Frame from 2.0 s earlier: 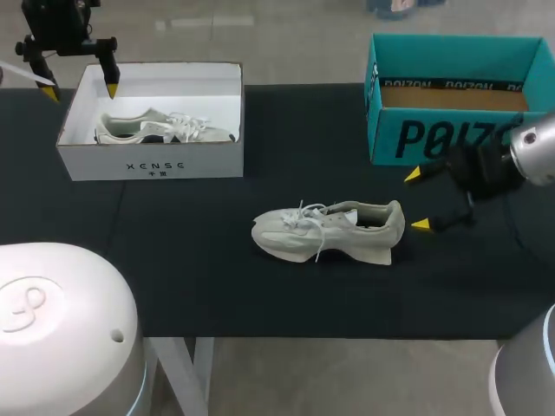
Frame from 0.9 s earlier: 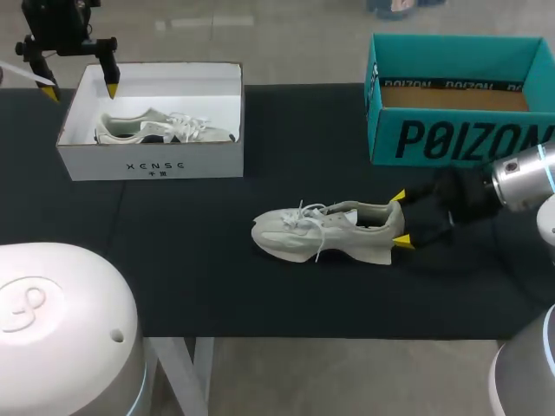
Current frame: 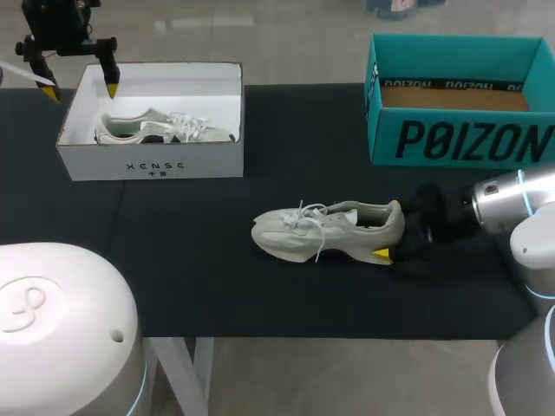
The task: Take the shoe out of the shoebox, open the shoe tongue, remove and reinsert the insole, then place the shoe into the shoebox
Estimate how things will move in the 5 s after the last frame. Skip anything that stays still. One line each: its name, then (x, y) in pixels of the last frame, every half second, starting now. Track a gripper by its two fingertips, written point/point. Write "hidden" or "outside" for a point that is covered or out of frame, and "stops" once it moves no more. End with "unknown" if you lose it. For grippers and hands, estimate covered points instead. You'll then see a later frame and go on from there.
robot's left gripper: (63, 99)/(112, 96) (63, 99)/(112, 96) (63, 99)/(112, 96) (88, 106)/(137, 103) (151, 134)/(200, 131) (211, 163)/(259, 166) (262, 186)/(310, 189) (299, 189)/(345, 196) (319, 201)/(363, 210) (324, 208)/(366, 218) (322, 201)/(348, 208)

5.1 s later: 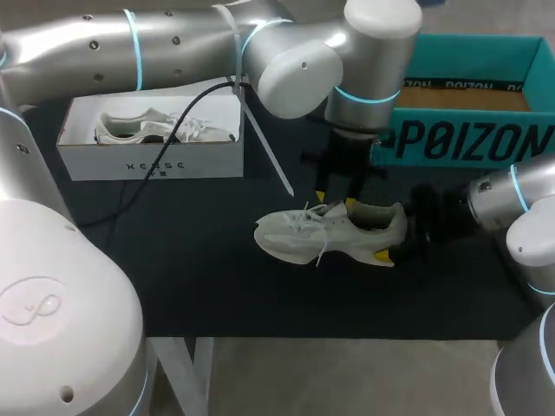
robot's left gripper: (325, 200)/(346, 204) (325, 197)/(326, 197) (286, 197)/(287, 197) (265, 216)/(266, 216) (263, 212)/(279, 211) (255, 179)/(296, 188) (284, 173)/(306, 188) (325, 183)/(325, 185) (330, 184)/(330, 184) (349, 184)/(349, 184) (368, 212)/(368, 212)

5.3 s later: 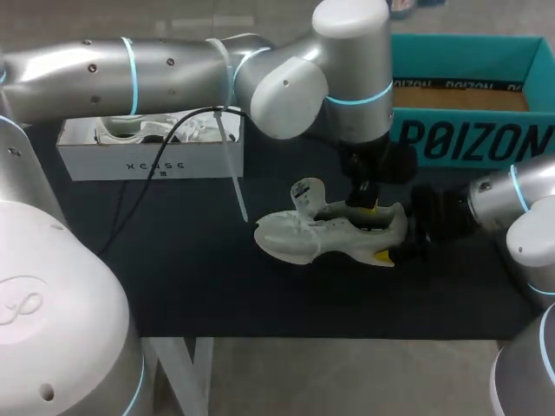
blue and black insole: (332, 238) (332, 238) (332, 238) (332, 238) (332, 238) (332, 238) (332, 238) (332, 238) (332, 238) (330, 233) (330, 225)
robot's left gripper: (370, 213)/(370, 213) (368, 213)/(368, 213) (362, 225)/(362, 225) (349, 244)/(349, 244) (343, 250)/(343, 251) (343, 240)/(340, 255) (343, 229)/(338, 257) (339, 247)/(338, 251) (336, 246)/(336, 246) (334, 235)/(334, 235) (325, 218)/(325, 219)

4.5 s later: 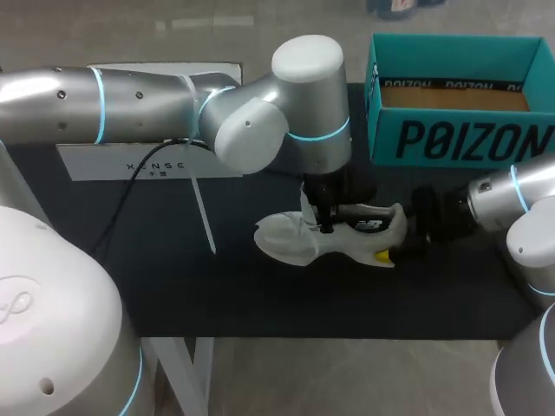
blue and black insole: (330, 233) (330, 225) (342, 211) (369, 185) (393, 149) (393, 143) (399, 158) (403, 178) (379, 196) (358, 213) (344, 227)
robot's left gripper: (334, 235)/(334, 235) (325, 218)/(325, 219) (340, 207)/(340, 207) (367, 177)/(367, 177) (378, 142)/(378, 142) (377, 141)/(376, 142) (389, 138)/(389, 139) (389, 171)/(389, 171) (359, 188)/(359, 188) (339, 205)/(339, 205) (320, 222)/(319, 222)
robot's right gripper: (376, 258)/(377, 229) (376, 258)/(377, 229) (377, 258)/(378, 229) (377, 258)/(378, 229) (377, 258)/(378, 229) (377, 258)/(378, 229) (377, 258)/(378, 229) (383, 257)/(383, 223) (387, 249)/(386, 214) (393, 243)/(391, 208) (395, 244)/(395, 207)

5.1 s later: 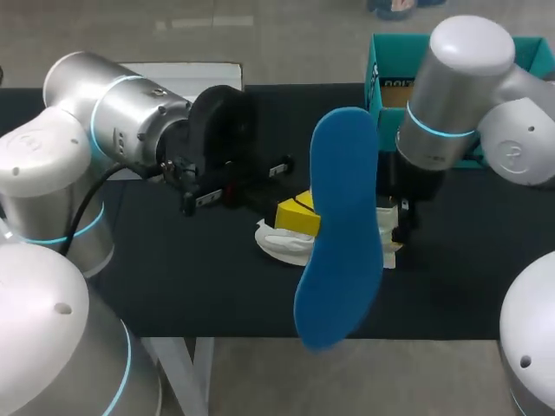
white sneaker: (331, 231) (331, 231) (331, 231) (331, 231) (331, 231) (331, 231) (331, 231) (331, 231) (332, 225) (333, 217) (328, 207)
robot's right gripper: (396, 243)/(396, 206) (396, 238)/(397, 202) (396, 233)/(397, 197) (393, 234)/(394, 199) (393, 234)/(394, 199) (393, 234)/(394, 199) (385, 221)/(387, 185) (362, 220)/(362, 186) (349, 225)/(348, 206) (353, 216)/(353, 214) (343, 203)/(344, 202)

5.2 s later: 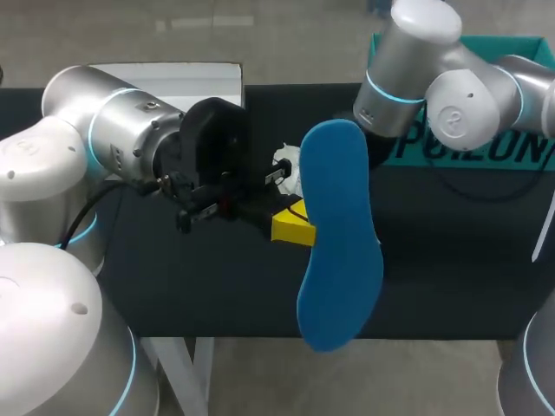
white sneaker: (324, 204) (330, 205) (329, 209) (327, 212) (325, 214) stops
blue and black insole: (340, 237) (340, 237) (340, 237) (340, 237) (340, 237) (340, 237) (340, 239) (323, 212) (320, 197) (321, 186) (322, 175)
robot's left gripper: (313, 234)/(313, 234) (313, 234)/(313, 234) (313, 234)/(313, 234) (313, 234)/(313, 234) (313, 234)/(313, 234) (313, 234)/(313, 234) (314, 234)/(313, 234) (302, 217)/(302, 218) (290, 195)/(290, 196) (300, 187)/(300, 187) (301, 168)/(301, 169)
robot's right gripper: (343, 198)/(344, 197) (344, 197)/(346, 197) (345, 206)/(346, 206) (333, 212)/(342, 212) (334, 199)/(358, 202) (334, 194)/(358, 201) (359, 156)/(369, 178) (368, 130)/(375, 156) (372, 127)/(378, 155) (373, 117)/(375, 150) (373, 107)/(372, 143)

